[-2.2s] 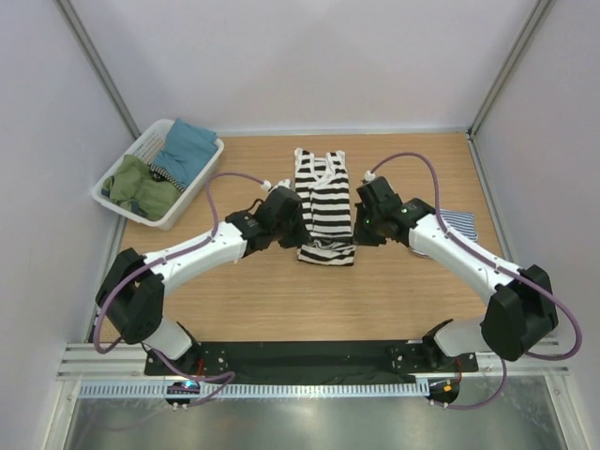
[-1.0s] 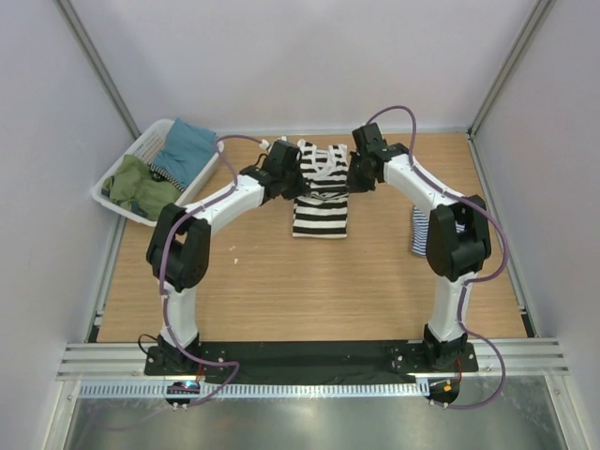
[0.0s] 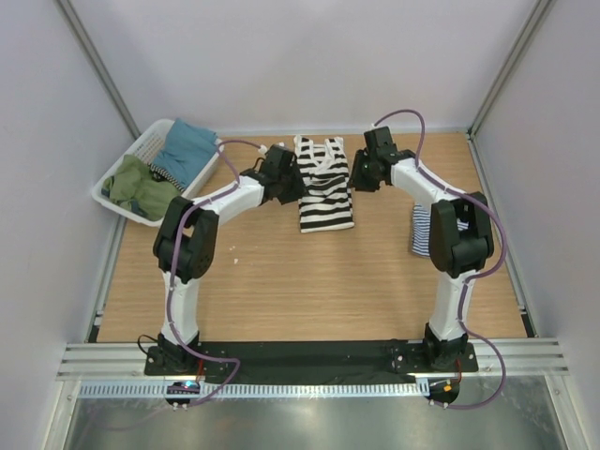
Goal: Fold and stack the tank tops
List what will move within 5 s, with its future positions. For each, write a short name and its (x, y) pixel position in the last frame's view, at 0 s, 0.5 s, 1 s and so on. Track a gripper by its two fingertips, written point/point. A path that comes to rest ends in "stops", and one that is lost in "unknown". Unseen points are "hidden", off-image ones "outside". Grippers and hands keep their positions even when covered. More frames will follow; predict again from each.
black-and-white striped tank top: (324, 185) (327, 192) (329, 200) (332, 207) (332, 207) (332, 207) (332, 207) (334, 211) (337, 213) (337, 220) (337, 227)
robot's left gripper: (300, 198)/(309, 194) (303, 207)/(312, 203) (305, 214)/(305, 214) (293, 236)/(308, 232) (305, 258)/(318, 256) (308, 261)/(318, 259) (311, 255)/(320, 254) (318, 256)/(318, 256) (328, 251)/(328, 251) (330, 256)/(330, 256) (331, 271)/(331, 271)
robot's right gripper: (348, 187)/(356, 189) (344, 203)/(352, 205) (352, 213)/(352, 213) (358, 230)/(368, 233) (364, 247)/(374, 249) (360, 252)/(369, 254) (361, 253)/(365, 254) (363, 251)/(364, 251) (369, 249)/(369, 249) (371, 255)/(372, 255) (374, 252)/(374, 252)

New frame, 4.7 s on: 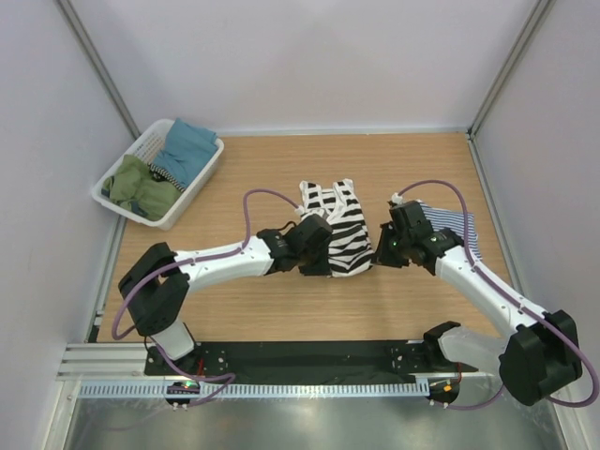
black-and-white striped tank top: (337, 229) (339, 221) (341, 212) (341, 211) (342, 210) (340, 200) (329, 188) (324, 184) (327, 198) (329, 205) (330, 206)
robot's left gripper: (330, 272)/(330, 272) (336, 250)/(336, 250) (326, 221)/(326, 221) (329, 230)/(329, 230) (331, 231)/(331, 230) (326, 195)/(326, 195) (304, 170)/(305, 169) (290, 183)/(302, 170) (299, 195)/(307, 188) (303, 226)/(316, 219) (299, 204)/(312, 197)
robot's right gripper: (373, 261)/(374, 261) (373, 229)/(373, 229) (369, 202)/(369, 202) (369, 207)/(370, 207) (373, 210)/(373, 210) (365, 177)/(365, 177) (342, 154)/(346, 156) (335, 158)/(351, 165) (341, 189)/(346, 191) (352, 218)/(366, 225) (351, 206)/(363, 211)

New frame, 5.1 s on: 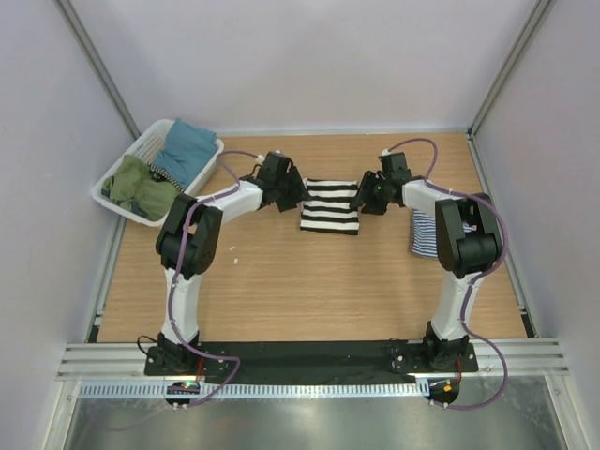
black-and-white striped tank top: (330, 206) (330, 206) (360, 205) (390, 205) (425, 214) (445, 227) (447, 228) stops
robot's left gripper: (299, 206)/(312, 199) (303, 209)/(310, 206) (312, 207)/(312, 207) (366, 211)/(366, 211) (413, 210)/(413, 210) (432, 225)/(432, 225) (436, 224)/(436, 224) (442, 225)/(442, 225) (431, 231)/(447, 231) (410, 218)/(436, 219) (386, 201)/(412, 201)
robot's right gripper: (351, 206)/(362, 211) (347, 208)/(354, 211) (348, 207)/(349, 207) (395, 194)/(396, 194) (447, 214)/(447, 214) (463, 225)/(463, 225) (467, 224)/(467, 224) (476, 223)/(477, 223) (470, 225)/(480, 239) (488, 209)/(503, 230) (451, 196)/(452, 197)

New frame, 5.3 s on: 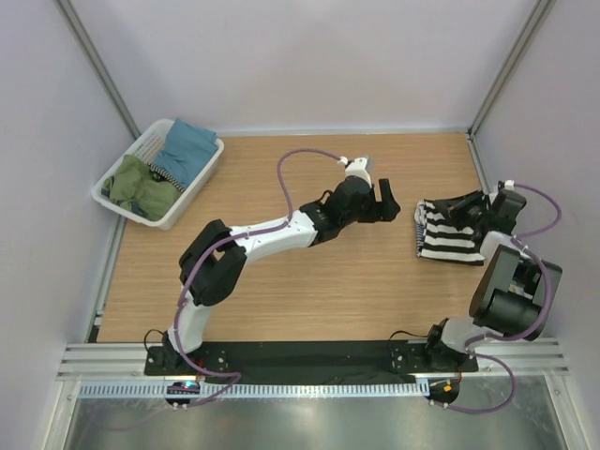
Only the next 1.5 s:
robot's left gripper: (374, 208)/(400, 208) (365, 217)/(390, 219) (357, 213)/(382, 215) (326, 198)/(352, 199)
robot's right gripper: (435, 202)/(435, 202) (429, 215)/(429, 216) (438, 195)/(438, 196) (393, 180)/(412, 190)

